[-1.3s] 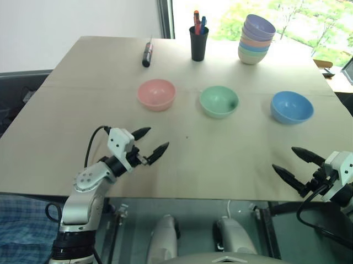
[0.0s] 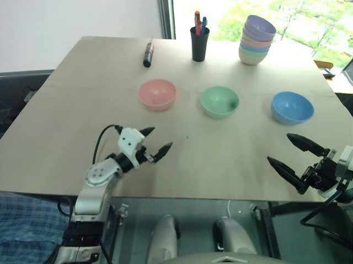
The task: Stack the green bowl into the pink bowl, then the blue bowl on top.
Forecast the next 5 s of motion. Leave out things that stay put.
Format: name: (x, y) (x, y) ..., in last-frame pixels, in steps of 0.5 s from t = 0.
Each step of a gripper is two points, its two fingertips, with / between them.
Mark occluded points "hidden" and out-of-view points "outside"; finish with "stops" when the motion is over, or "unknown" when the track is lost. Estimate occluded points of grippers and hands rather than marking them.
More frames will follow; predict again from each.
pink bowl: (157, 95) (158, 95) (160, 94) (164, 94) (187, 112) (200, 130) (197, 133) (193, 137) stops
left gripper: (155, 127)/(173, 142) (157, 114)/(170, 130) (160, 100)/(169, 117) (168, 101)/(172, 111) (183, 124)/(185, 132) (184, 135)/(187, 145) (167, 115)/(175, 130) (150, 95)/(162, 115) (124, 94)/(143, 112) (115, 100)/(136, 117) (123, 101)/(143, 119)
right gripper: (286, 134)/(267, 157) (284, 128)/(264, 150) (282, 126)/(261, 147) (283, 127)/(261, 148) (282, 127)/(259, 148) (277, 124)/(256, 145) (270, 115)/(253, 136) (264, 105)/(249, 126) (239, 95)/(232, 118) (224, 101)/(223, 115) (226, 105)/(225, 111)

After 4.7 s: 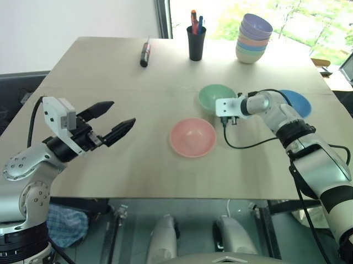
green bowl: (218, 100) (228, 94) (208, 106) (196, 135) stops
blue bowl: (289, 106) (289, 106) (289, 106) (289, 106) (289, 106) (292, 105) (289, 97) (246, 84) (201, 105) (192, 127) (189, 131)
left gripper: (114, 102)/(136, 118) (130, 100)/(148, 119) (145, 97)/(160, 117) (150, 99)/(163, 119) (158, 95)/(170, 117) (165, 93)/(177, 116) (170, 97)/(181, 119) (170, 99)/(180, 121) (162, 104)/(171, 127) (152, 111)/(159, 134) (146, 118)/(154, 141)
right gripper: (222, 106)/(221, 112) (228, 104)/(227, 111) (213, 124)/(210, 133) (200, 124)/(207, 151) (262, 112)/(260, 132) (288, 109)/(285, 122) (281, 108)/(278, 114) (244, 103)/(238, 110) (201, 121)/(199, 132) (188, 123)/(193, 146) (214, 127)/(214, 149)

